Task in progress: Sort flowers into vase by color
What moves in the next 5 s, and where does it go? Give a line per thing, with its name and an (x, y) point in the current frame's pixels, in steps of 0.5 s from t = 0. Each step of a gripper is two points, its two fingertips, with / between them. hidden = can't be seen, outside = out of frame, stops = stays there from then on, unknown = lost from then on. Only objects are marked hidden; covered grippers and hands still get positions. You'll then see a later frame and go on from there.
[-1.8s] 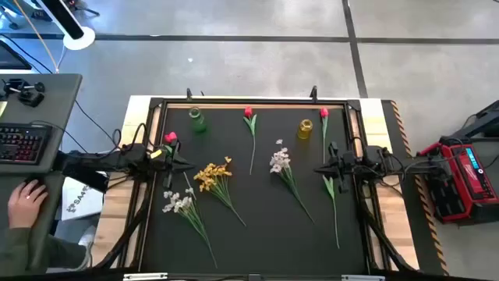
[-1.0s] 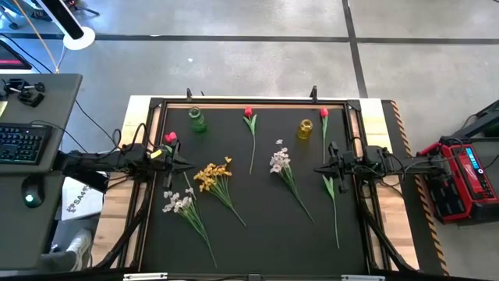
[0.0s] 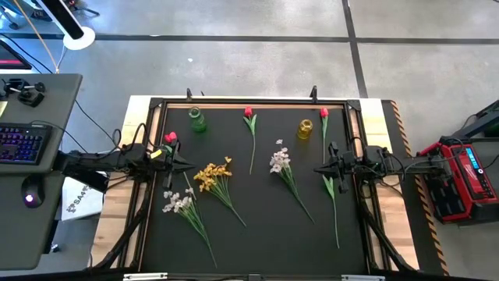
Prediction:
white flower bunch: (286, 173) (286, 173) (286, 173) (286, 173) (286, 173) (286, 173) (285, 165) (282, 152) (279, 139) (287, 122) (301, 102)
right gripper: (313, 169)/(313, 171) (315, 165)/(315, 167) (317, 162)/(317, 163) (318, 158)/(318, 159) (310, 153)/(310, 160) (302, 168)/(295, 177) (296, 173)/(286, 181) (291, 163)/(285, 168) (286, 153)/(284, 156) (291, 139)/(289, 140) (301, 121)/(299, 123)

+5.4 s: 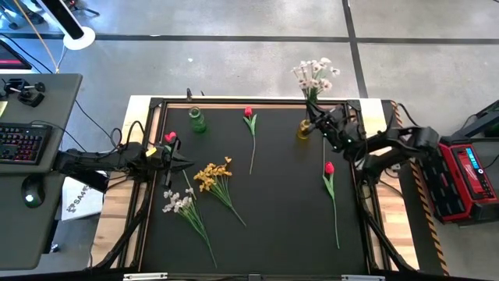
white flower bunch: (313, 87) (305, 89) (299, 97) stops
left gripper: (195, 162)/(195, 164) (195, 162)/(195, 164) (195, 162)/(195, 163) (197, 158)/(197, 160) (200, 159)/(200, 160) (201, 172)/(201, 174) (200, 180)/(200, 182) stops
right gripper: (309, 107)/(307, 109) (304, 108)/(302, 110) (305, 108)/(299, 122) (308, 117)/(297, 139) (277, 150)/(270, 168) (240, 182)/(233, 197) (229, 195)/(221, 207) (239, 199)/(233, 205) (261, 198)/(258, 201) (306, 192)/(301, 195) (334, 192)/(323, 196)

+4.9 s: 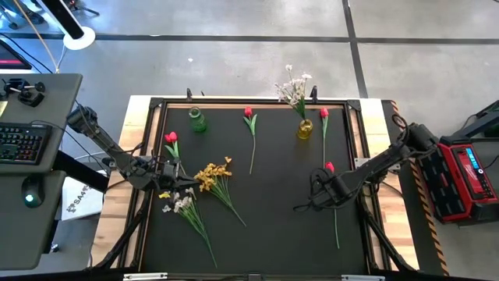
red tulip: (331, 195) (331, 195) (294, 187) (265, 179) (252, 169) (250, 165) (250, 168) (255, 163) (227, 127) (179, 79) (179, 83)
left gripper: (200, 182)/(200, 183) (200, 182)/(200, 186) (191, 171)/(185, 197) (216, 175)/(212, 194) (247, 170)/(246, 184) (254, 163)/(253, 177) (253, 174)/(253, 178) (254, 173)/(254, 176) (225, 135)/(226, 137) (188, 98)/(189, 101) (190, 103)/(191, 105)
right gripper: (334, 191)/(321, 196) (332, 193)/(330, 194) (295, 188)/(293, 190) (265, 182)/(264, 184) (252, 175)/(252, 177) (250, 170)/(250, 173) (250, 172)/(250, 174) (256, 166)/(255, 178) (266, 163)/(263, 177) (263, 174)/(262, 176) (262, 174)/(262, 176)

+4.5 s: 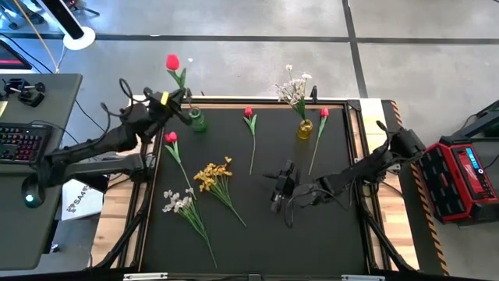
red tulip: (179, 79) (179, 83) (179, 87) (183, 93) stops
left gripper: (188, 98)/(189, 101) (190, 103)/(191, 105) (192, 108)/(193, 110) (194, 113)/(195, 117) (200, 119)/(197, 137) (211, 146)/(210, 156) (222, 171)/(222, 173) (218, 174)/(218, 177) (211, 179)/(211, 181) (204, 184)/(204, 187) (196, 197)/(196, 200)
right gripper: (263, 174)/(262, 176) (262, 174)/(262, 176) (262, 175)/(261, 176) (263, 175)/(262, 177) (267, 177)/(266, 179) (278, 184)/(278, 186) (289, 190)/(288, 193) (275, 196)/(274, 202) (259, 203)/(260, 213) (241, 202)/(240, 216) (232, 199)/(223, 208)

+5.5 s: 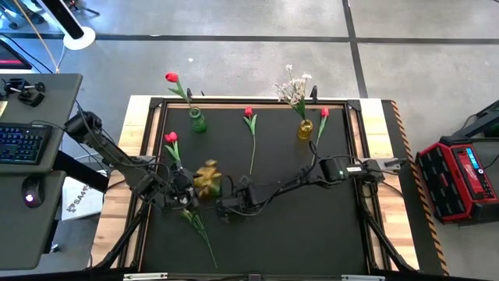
yellow flower bunch: (214, 186) (238, 178) (260, 183) (255, 181) (256, 185) (249, 182) (244, 185) (258, 180) (261, 180) (258, 180) (269, 177)
left gripper: (194, 197)/(194, 200) (201, 177)/(200, 191) (212, 192)/(210, 204) (243, 197)/(242, 199) (254, 186)/(254, 189) (259, 183)/(259, 186) (255, 186)/(255, 189) (257, 184)/(257, 187) stops
right gripper: (225, 197)/(223, 200) (253, 190)/(252, 192) (278, 201)/(277, 203) (271, 195)/(269, 197) (265, 191)/(264, 193) (259, 188)/(258, 190) (256, 191)/(256, 194) (267, 180)/(265, 194) (264, 183)/(263, 194) (256, 185)/(255, 187) (264, 183)/(263, 186)

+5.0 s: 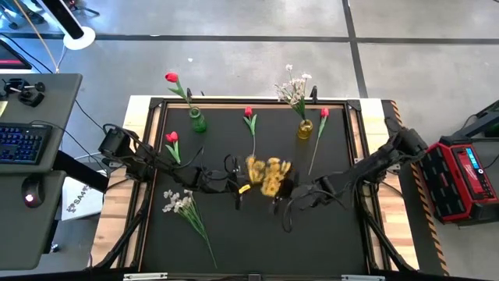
white flower bunch: (296, 97) (296, 97) (296, 97) (296, 97) (297, 96) (298, 96) (299, 95) (298, 94) (305, 91) (312, 92) (311, 93)
yellow flower bunch: (269, 177) (303, 145) (306, 118) (310, 91) (307, 94) (305, 97) (303, 99) (304, 97) (310, 95) (315, 99) (315, 99)
left gripper: (258, 182)/(258, 184) (255, 164)/(255, 165) (255, 165)/(255, 166) (255, 165)/(255, 167) (255, 167)/(255, 168) (255, 168)/(255, 170) (256, 169)/(256, 171) stops
right gripper: (264, 183)/(263, 186) (296, 162)/(295, 164) (300, 137)/(299, 139) (305, 112)/(303, 114) (304, 113)/(302, 116) (303, 115)/(301, 117) (302, 116)/(300, 119) (301, 115)/(299, 118) (305, 115)/(303, 118) (309, 118)/(305, 122) (311, 116)/(302, 122)

